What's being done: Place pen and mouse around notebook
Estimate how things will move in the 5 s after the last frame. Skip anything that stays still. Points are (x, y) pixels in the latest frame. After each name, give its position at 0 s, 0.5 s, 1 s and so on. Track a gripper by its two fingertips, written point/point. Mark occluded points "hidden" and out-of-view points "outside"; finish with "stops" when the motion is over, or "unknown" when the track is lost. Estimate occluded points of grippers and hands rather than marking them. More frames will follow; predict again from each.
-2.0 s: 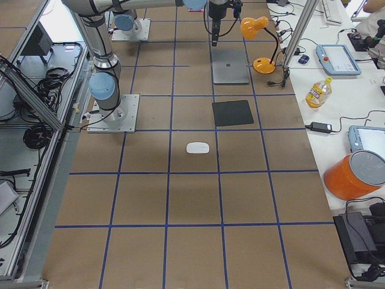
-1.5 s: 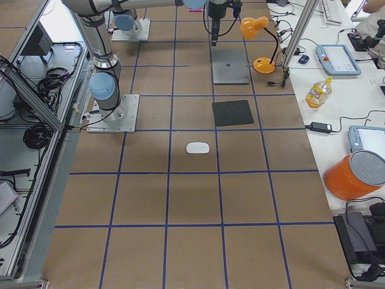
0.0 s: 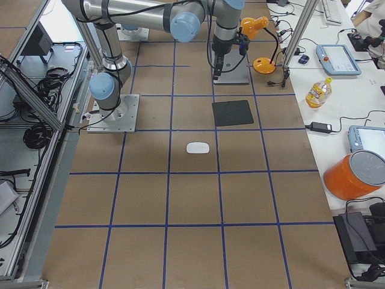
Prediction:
white computer mouse: (197, 148) (197, 148) (197, 148) (197, 148) (197, 148) (197, 148) (202, 144) (208, 139) (217, 129) (231, 111) (233, 108)
pink pen: hidden hidden (197, 10) (197, 10) (197, 10) (197, 10) (197, 10) (197, 9) (198, 10) (201, 12) (202, 21)
robot's left gripper: outside outside outside (200, 0)/(201, 6) (200, 5)/(200, 11) (201, 8)/(201, 11) (201, 9)/(201, 11) (201, 10)/(201, 11) (201, 7)/(201, 8) (204, 10)/(205, 11) (205, 18)/(206, 19)
robot's right gripper: (216, 65)/(215, 79) (207, 92)/(207, 107) (196, 119)/(195, 135) (195, 133)/(194, 148) (198, 140)/(199, 155) (199, 141)/(200, 155) (199, 143)/(199, 153) (202, 141)/(203, 151) (222, 119)/(224, 128) (234, 105)/(236, 114) (234, 104)/(235, 113)

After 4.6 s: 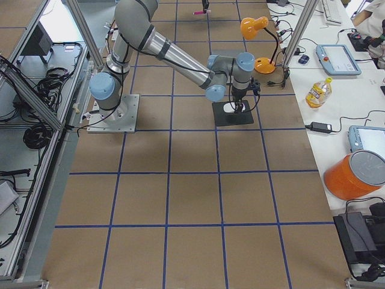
pink pen: (202, 12) (202, 24) (201, 35) (200, 42) (199, 48) (199, 53) (199, 58) (200, 63) stops
robot's left gripper: (205, 12)/(206, 13) (206, 20)/(207, 21) (205, 33)/(207, 33) (202, 41)/(204, 42) (200, 46)/(202, 47) (199, 52)/(202, 52) (201, 58)/(203, 58) (199, 60)/(202, 60) (197, 60)/(204, 60) (199, 50)/(212, 52) (207, 34)/(216, 38)
robot's right gripper: (235, 104)/(237, 112) (233, 105)/(235, 113) (234, 106)/(235, 115) (236, 98)/(238, 110) (230, 73)/(232, 86) (224, 39)/(223, 51) (216, 30)/(215, 41) (214, 30)/(213, 42) (216, 33)/(215, 46) stops

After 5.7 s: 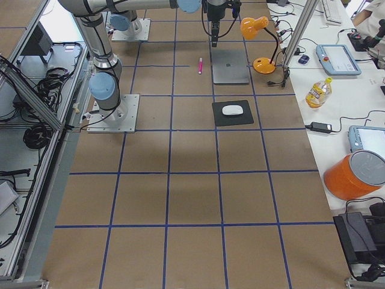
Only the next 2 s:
robot's left gripper: (207, 13)/(211, 20) outside/(204, 2) outside stops

